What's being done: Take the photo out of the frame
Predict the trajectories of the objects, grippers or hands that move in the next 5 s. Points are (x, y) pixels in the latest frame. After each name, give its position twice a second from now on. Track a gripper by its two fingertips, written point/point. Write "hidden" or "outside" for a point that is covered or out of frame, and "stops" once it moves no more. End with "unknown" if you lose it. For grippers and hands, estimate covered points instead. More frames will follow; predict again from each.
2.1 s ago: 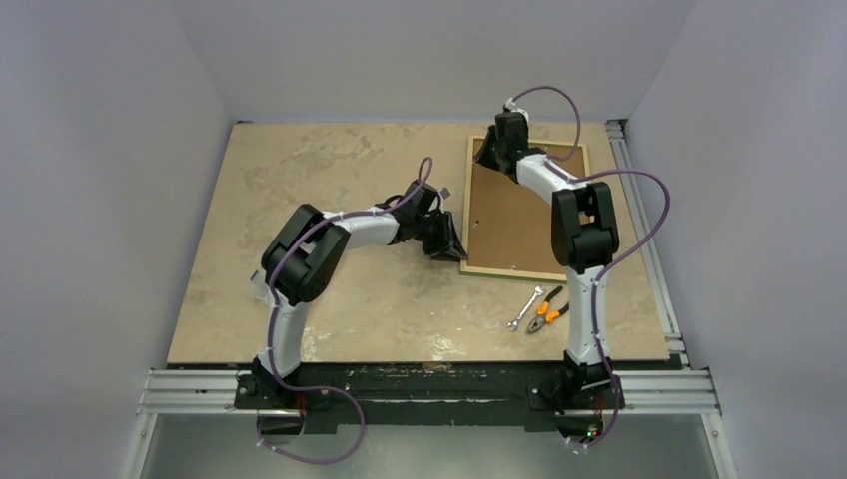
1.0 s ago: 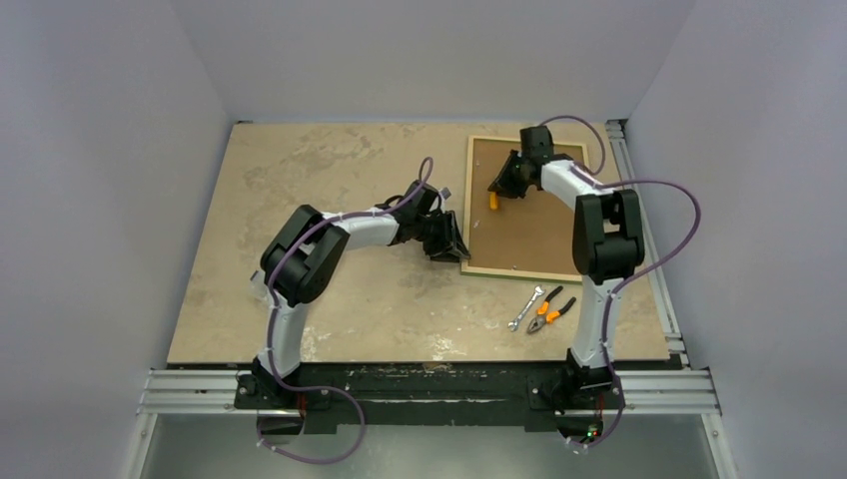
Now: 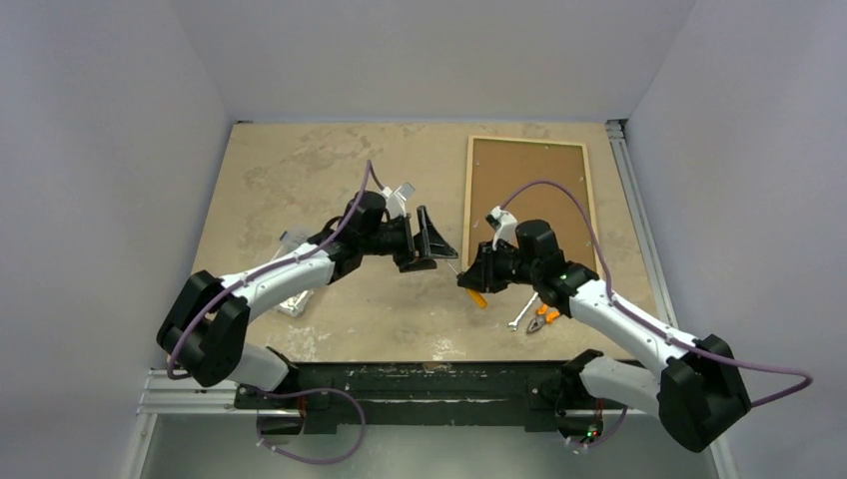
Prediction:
orange-handled screwdriver: (470, 290) (451, 296) (449, 277) (440, 262) (438, 258) hidden hidden hidden hidden hidden hidden
robot's left gripper: (438, 265)/(456, 256) (437, 278)/(446, 267) (443, 261)/(443, 261) (437, 255)/(437, 255) (437, 252)/(437, 252) (436, 251)/(436, 251) (434, 265)/(449, 244) (440, 277)/(466, 267) (457, 297)/(478, 275) (467, 282)/(478, 265) (467, 276)/(471, 268)
robot's right gripper: (461, 281)/(463, 280) (440, 285)/(442, 284) (436, 285)/(451, 280) (441, 267)/(446, 268) (439, 255)/(443, 256) (436, 255)/(437, 255) (484, 251)/(487, 252) (533, 256)/(536, 257) (540, 262)/(543, 263) stops

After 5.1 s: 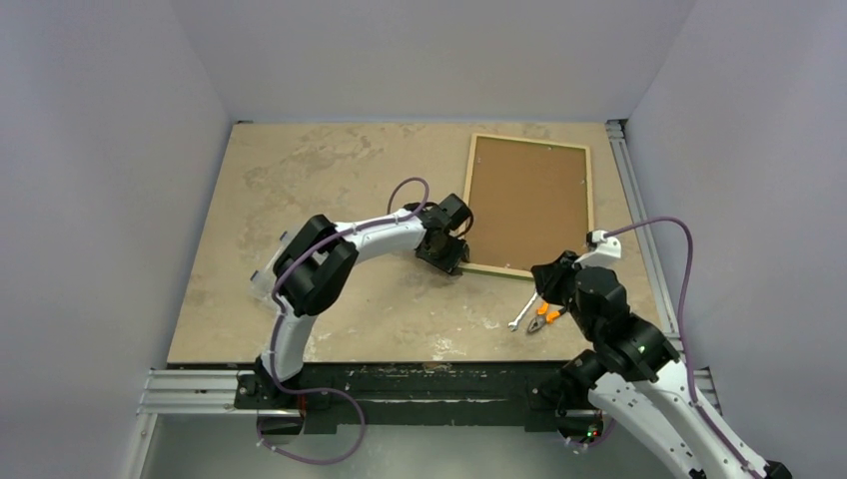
wooden picture frame: (528, 206) (507, 203) (495, 228) (491, 239) (491, 239) (491, 234) (491, 227) (486, 226) (480, 217) stops
silver wrench: (525, 308) (515, 315) (489, 346) (485, 354) stops
robot's left gripper: (459, 271)/(463, 264) (418, 245)/(422, 240) (391, 232)/(397, 231) (378, 218)/(405, 215) (399, 292)/(420, 274) (430, 287)/(435, 283) (414, 255)/(415, 254) (400, 249)/(407, 247) (396, 260)/(407, 256) (399, 264)/(403, 262) (399, 264)/(403, 262)
robot's right gripper: (536, 268)/(539, 269) (534, 269)/(537, 270) (531, 270)/(534, 271) (507, 274)/(510, 274) (498, 276)/(501, 276) (500, 277)/(503, 277) (488, 278)/(491, 278) (458, 274)/(461, 274) (430, 219)/(433, 219) (414, 200)/(417, 200) (409, 194)/(412, 193)

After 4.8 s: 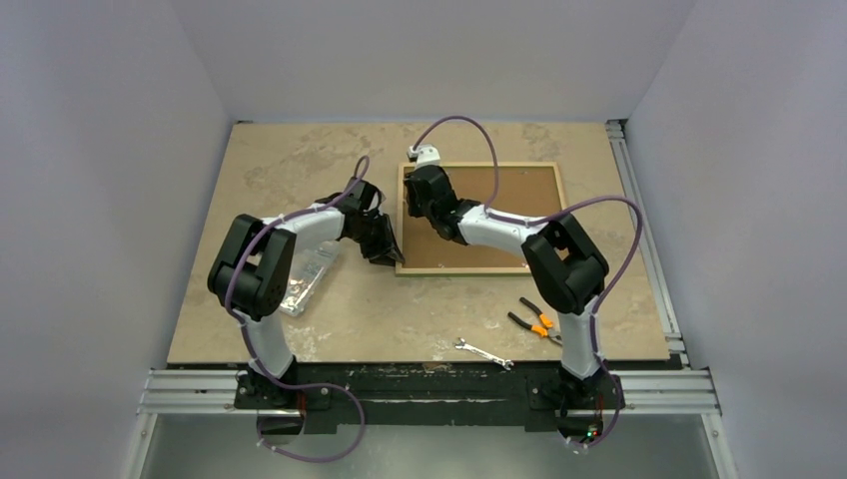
robot's left gripper: (399, 264)/(403, 262) (399, 264)/(403, 262) (399, 264)/(403, 262) (399, 264)/(403, 262) (400, 263)/(404, 261) (400, 263)/(404, 261) (400, 263)/(404, 261) (390, 277)/(409, 267) (407, 300)/(421, 277) (413, 286)/(420, 268) (417, 277)/(422, 263)
robot's right gripper: (411, 196)/(414, 195) (407, 191)/(410, 190) (407, 190)/(410, 189) (407, 192)/(409, 191) (405, 188)/(408, 187) (412, 181)/(415, 180) (423, 168)/(426, 167) (470, 235)/(473, 235) (486, 244)/(489, 244) (505, 262)/(508, 261) (507, 265)/(510, 265)

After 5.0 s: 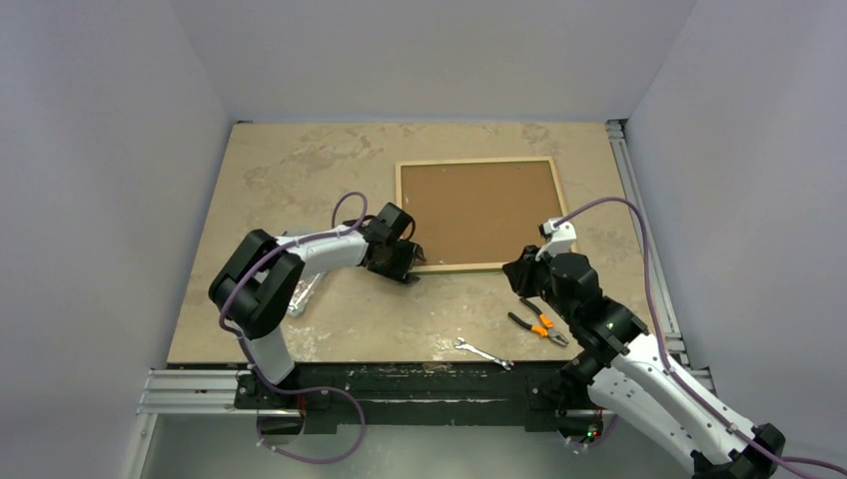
wooden picture frame: (480, 214) (495, 221) (483, 218) (469, 245) (465, 245) (460, 244) stops
silver wrench: (484, 355) (484, 355) (484, 355) (477, 362) (474, 364) stops
robot's left gripper: (417, 276)/(421, 263) (407, 255)/(408, 252) (389, 223)/(392, 221) (385, 207)/(388, 206) (380, 194)/(389, 192) (376, 223)/(393, 213) (394, 282)/(408, 274) (391, 277)/(405, 268) (395, 269)/(401, 265) stops
robot's right gripper: (507, 266)/(510, 265) (507, 270)/(510, 269) (504, 270)/(507, 269) (504, 270)/(507, 269) (501, 273)/(504, 272) (495, 268)/(498, 268) (434, 220)/(437, 219) (412, 244)/(415, 244) (407, 258)/(409, 257) stops

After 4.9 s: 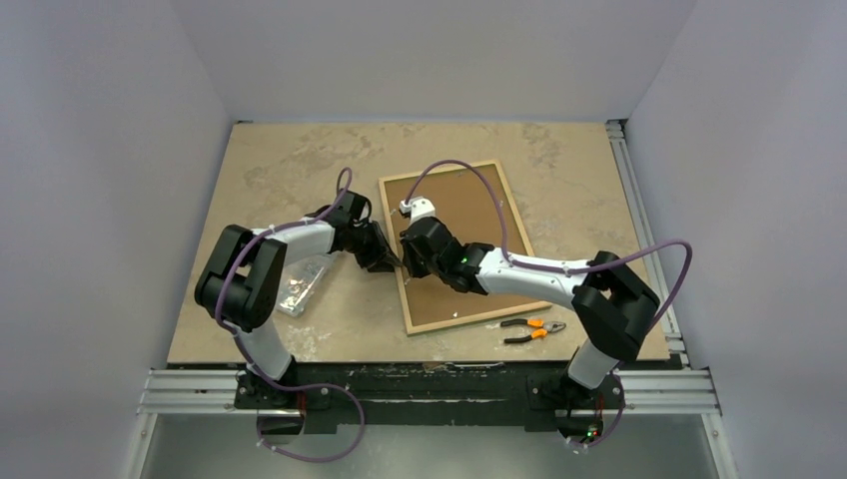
robot's right gripper: (408, 259)/(411, 258) (407, 260)/(410, 258) (404, 269)/(407, 267) (405, 277)/(408, 275) (407, 276)/(409, 274) (427, 277)/(429, 275) (432, 247)/(435, 245) (408, 213)/(411, 212) (397, 194)/(399, 194) (392, 196)/(395, 195) (394, 201)/(397, 200)

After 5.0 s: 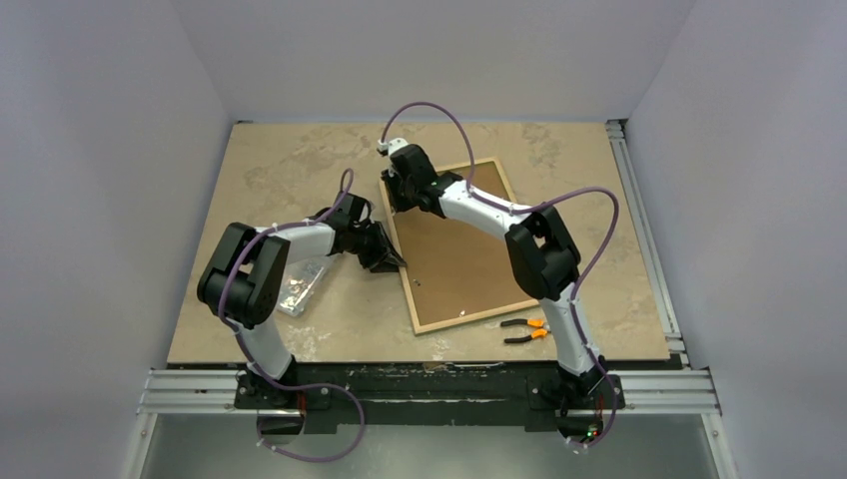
wooden picture frame: (462, 242) (462, 242) (462, 242) (462, 242) (468, 238) (461, 214) (452, 211) (451, 210) (459, 207) (466, 207) (471, 209)
robot's left gripper: (400, 269)/(404, 266) (400, 269)/(404, 266) (400, 269)/(404, 266) (396, 270)/(412, 259) (412, 278)/(419, 274) (398, 232)/(401, 231) (380, 263)/(402, 248) (401, 288)/(413, 266) (407, 278)/(410, 270) (408, 258)/(412, 253) (380, 234)/(386, 232)
robot's right gripper: (394, 201)/(397, 200) (394, 204)/(397, 202) (401, 202)/(403, 201) (456, 214)/(459, 213) (493, 256)/(496, 255) (508, 264)/(511, 263) stops

